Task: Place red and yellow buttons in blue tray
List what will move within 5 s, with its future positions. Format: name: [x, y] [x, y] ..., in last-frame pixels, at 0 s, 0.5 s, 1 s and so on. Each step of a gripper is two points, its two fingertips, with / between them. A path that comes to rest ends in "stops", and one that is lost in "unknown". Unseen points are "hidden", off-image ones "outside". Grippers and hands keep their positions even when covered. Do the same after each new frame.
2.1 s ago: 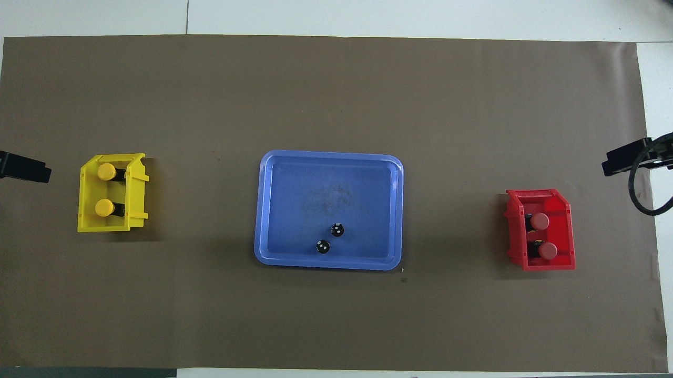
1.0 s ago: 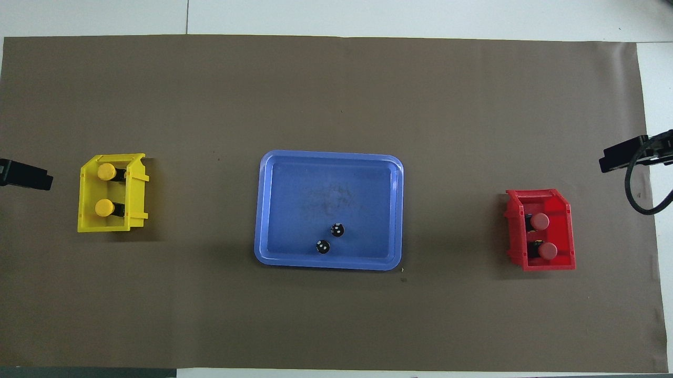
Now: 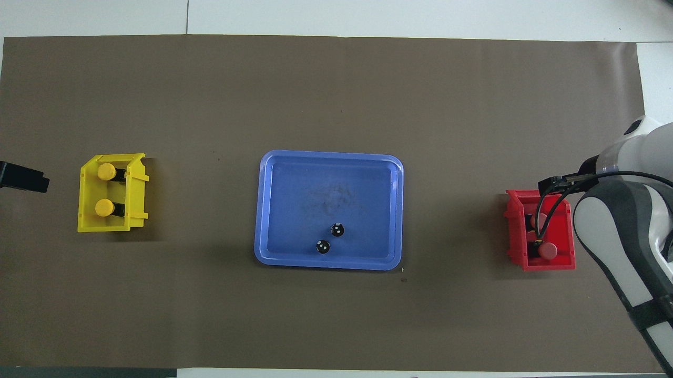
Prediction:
robot's left gripper: [39, 184]/outside [41, 188]/outside [45, 192]/outside [45, 191]/outside [44, 189]/outside [44, 189]/outside [43, 188]/outside [44, 187]/outside [62, 181]/[8, 175] [99, 173]/[53, 168] [114, 161]/[83, 157]
robot's right gripper: [574, 187]/[542, 190] [559, 199]/[532, 202] [553, 209]/[527, 212] [553, 214]/[527, 217] [551, 214]/[529, 217] [547, 213]/[530, 216] [576, 197]/[558, 200] [515, 155]/[494, 158] [377, 166]/[358, 166] [348, 183]/[331, 183] [355, 189]/[338, 189]

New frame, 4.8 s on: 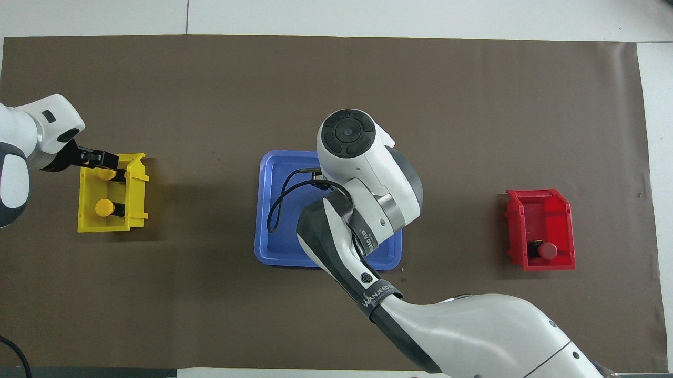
red button: [544, 250] [544, 250] hidden [544, 250] [544, 250] [544, 250] [544, 250] [544, 250] [544, 250] [553, 233] [479, 190]
yellow button: [110, 172] [110, 172] [110, 172] [110, 172] [116, 166] [156, 153] [274, 179] [309, 188] stops
robot's left gripper: [112, 163]/[75, 159] [107, 161]/[82, 159] [111, 166]/[87, 164] [115, 173]/[92, 172] [107, 165]/[89, 164] [183, 150]/[162, 152] [300, 180]/[282, 182] [310, 185]/[293, 187] [315, 186]/[292, 189] [304, 175]/[261, 182] [190, 157]/[139, 162]
robot's right gripper: [354, 188]/[337, 188] [361, 186]/[335, 186] [482, 161]/[451, 162] [578, 220]/[551, 224] [565, 232]/[540, 236] [558, 236]/[532, 241] [556, 240]/[531, 244] [554, 243]/[530, 247] [550, 246]/[534, 249] [564, 235]/[547, 238] [511, 176]/[491, 178]

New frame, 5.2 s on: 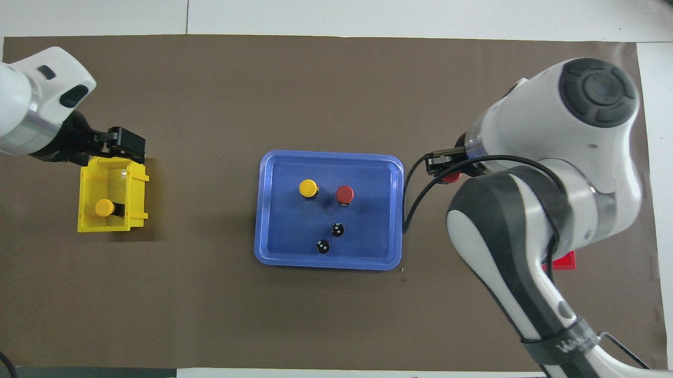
red button: [448, 174] [377, 184] [378, 190] stops
yellow button: [108, 208] [108, 208] [108, 208] [108, 208] [108, 208] [108, 208] [108, 208] [133, 199] [203, 175] [277, 188] [283, 188]
robot's left gripper: [137, 156]/[84, 159] [37, 163]/outside [56, 156]/[4, 155] [102, 171]/[68, 171] [112, 186]/[85, 186] [113, 200]/[87, 201] [115, 202]/[90, 203] [107, 191]/[90, 191] [197, 165]/[179, 169] [282, 180]/[265, 183] [287, 180]/[271, 183]
robot's right gripper: [456, 168]/[436, 170] [388, 179]/[370, 180] [389, 184]/[372, 185] [386, 192]/[368, 192] [420, 171]/[378, 172] [525, 145]/[472, 142] [671, 163]/[610, 160] outside/[630, 171] outside/[624, 173] outside/[617, 173] outside/[617, 174]

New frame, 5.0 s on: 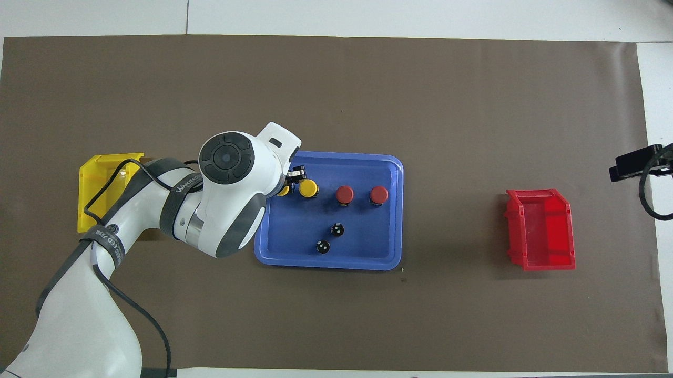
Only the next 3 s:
robot's left gripper: [287, 180]/[271, 183] [285, 180]/[269, 184] [287, 179]/[264, 184] [280, 172]/[241, 180] [179, 168]/[129, 170] [90, 176]/[35, 179] unknown

